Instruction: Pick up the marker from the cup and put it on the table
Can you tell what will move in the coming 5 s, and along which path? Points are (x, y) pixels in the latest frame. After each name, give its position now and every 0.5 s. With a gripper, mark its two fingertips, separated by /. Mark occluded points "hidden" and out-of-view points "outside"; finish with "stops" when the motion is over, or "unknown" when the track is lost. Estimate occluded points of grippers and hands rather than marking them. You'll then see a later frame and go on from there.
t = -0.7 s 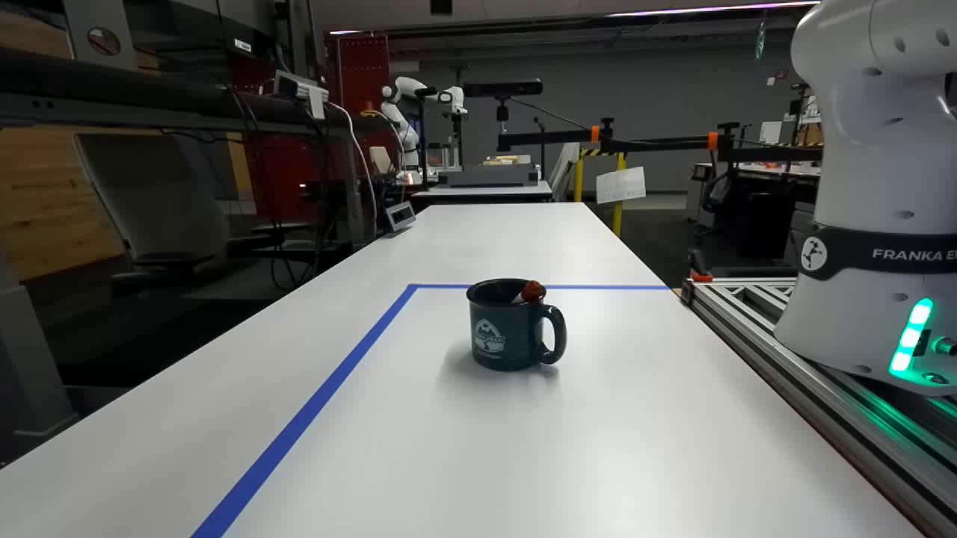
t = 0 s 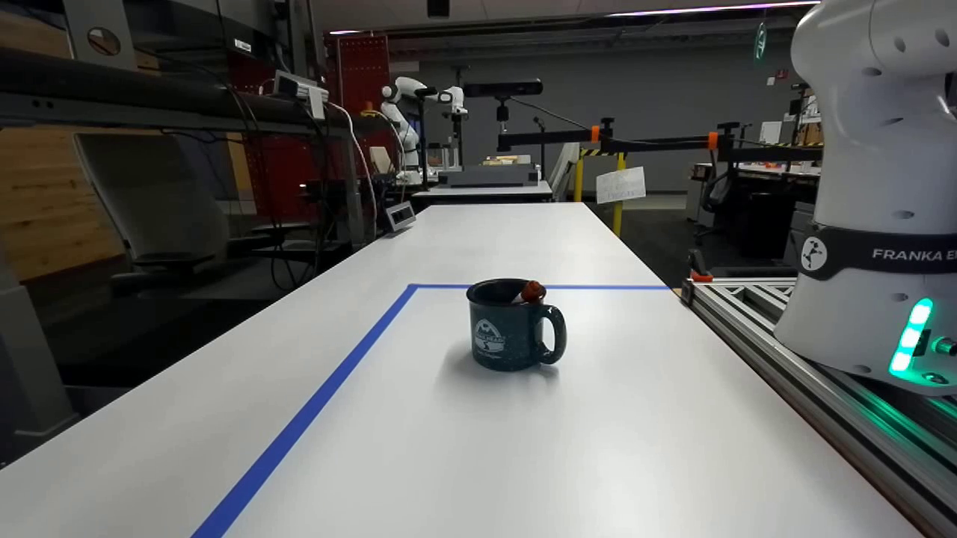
gripper: (438, 18)/outside (452, 119)/(424, 78) (471, 176)/(433, 146) (490, 217)/(454, 202) (512, 219)/(482, 216) (520, 227)/(489, 227) (535, 248)/(507, 253) (528, 264)/(515, 267) (526, 280)/(517, 283) (520, 289)/(511, 293) (520, 298)/(510, 303)

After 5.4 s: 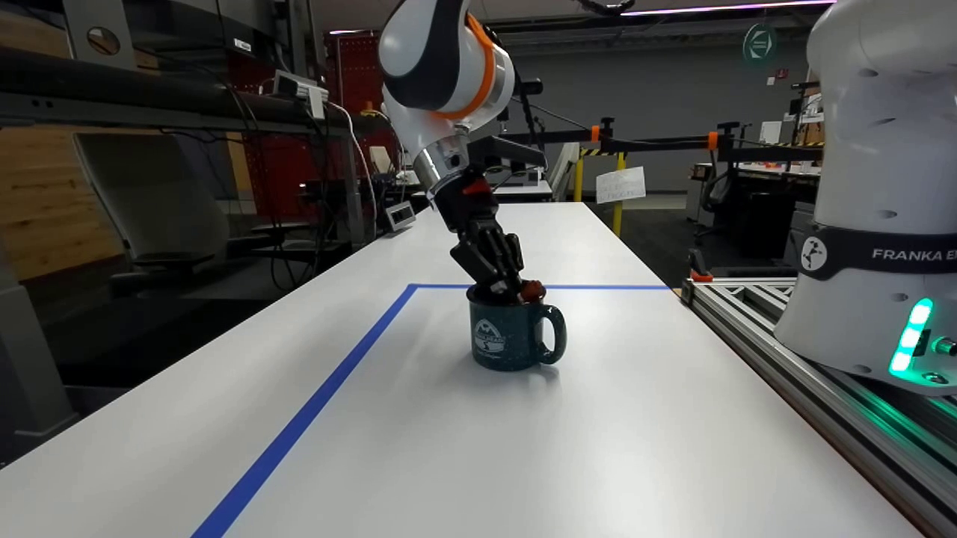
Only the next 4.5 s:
marker with red cap: (511, 312) (512, 268) (501, 211) (519, 233) (525, 278) (532, 308) (544, 312) (552, 309) stops
gripper: (523, 305)/(516, 308) (524, 263)/(518, 264) (515, 209)/(508, 210) (531, 232)/(524, 235) (536, 280)/(529, 283) (543, 311)/(533, 316) (549, 286)/(526, 305) (547, 228)/(529, 247) (502, 201)/(490, 219) (500, 194)/(481, 203)

